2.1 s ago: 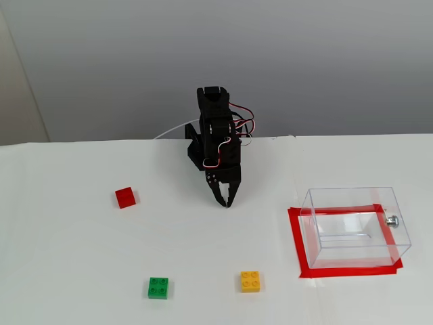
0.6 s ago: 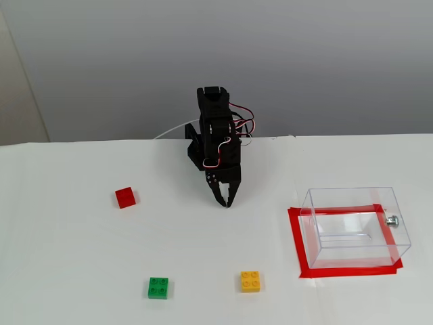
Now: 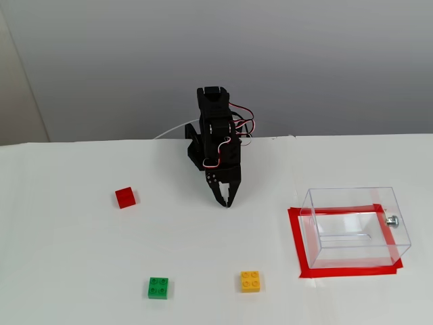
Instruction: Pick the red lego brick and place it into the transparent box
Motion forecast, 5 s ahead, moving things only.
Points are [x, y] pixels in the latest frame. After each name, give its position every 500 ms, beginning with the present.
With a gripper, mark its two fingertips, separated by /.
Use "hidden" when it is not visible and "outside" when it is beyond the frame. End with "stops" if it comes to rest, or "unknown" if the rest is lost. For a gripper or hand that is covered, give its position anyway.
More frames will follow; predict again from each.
black robot gripper: [225, 207]/[229, 207] [223, 203]/[226, 204] [220, 200]/[223, 201] [193, 192]/[196, 194] [171, 185]/[174, 187] [152, 181]/[154, 183] [135, 182]/[137, 184] [124, 188]/[125, 190] [132, 187]/[134, 191] [139, 183]/[140, 190] [135, 187]/[135, 197]

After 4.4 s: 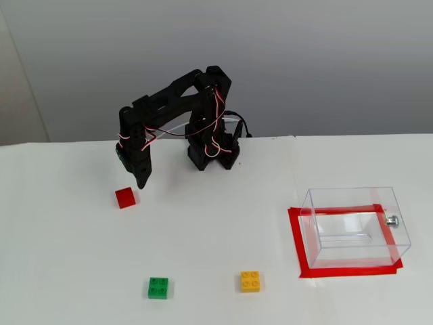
red lego brick: [125, 198] [125, 198] [125, 198] [125, 198] [125, 198] [125, 198] [124, 198] [114, 196] [127, 192] [157, 190] [188, 188]
black robot gripper: [140, 183]/[141, 189] [136, 186]/[136, 196] [131, 189]/[131, 203] [131, 190]/[132, 207] [134, 190]/[136, 207] [134, 191]/[136, 205] [130, 192]/[135, 205] [117, 189]/[125, 203] [125, 187]/[138, 200] [151, 187]/[169, 196] [177, 188]/[201, 193]

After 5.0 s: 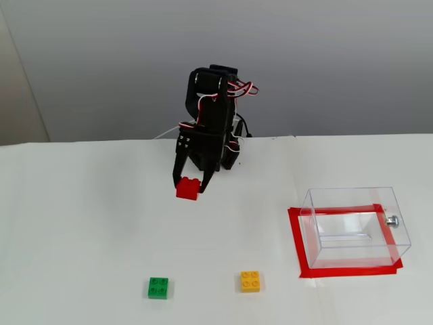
red lego brick: [188, 188] [248, 185] [307, 182] [337, 187] [352, 198] [363, 203] [365, 203] [360, 212] [358, 238] [361, 242] [361, 242]
black robot gripper: [177, 188]/[201, 193] [235, 189]/[255, 184] [293, 191]/[310, 175] [323, 197]/[336, 180] [339, 207]/[350, 190] [350, 213]/[361, 196] [352, 213]/[362, 196] [351, 216]/[361, 197] [351, 215]/[361, 198] [353, 207]/[359, 198] [339, 191]/[342, 189]

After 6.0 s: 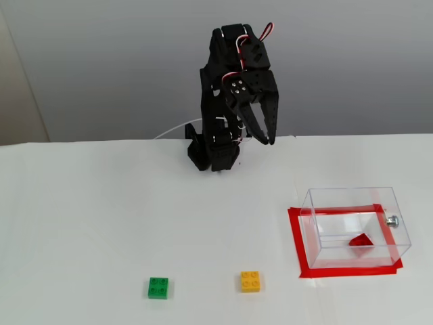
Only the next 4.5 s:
black robot gripper: [266, 144]/[272, 144] [244, 142]/[249, 142] [234, 154]/[238, 154] [229, 184]/[234, 184] [221, 216]/[226, 217] [223, 220]/[228, 221] [222, 215]/[226, 215] [222, 206]/[225, 207] stops

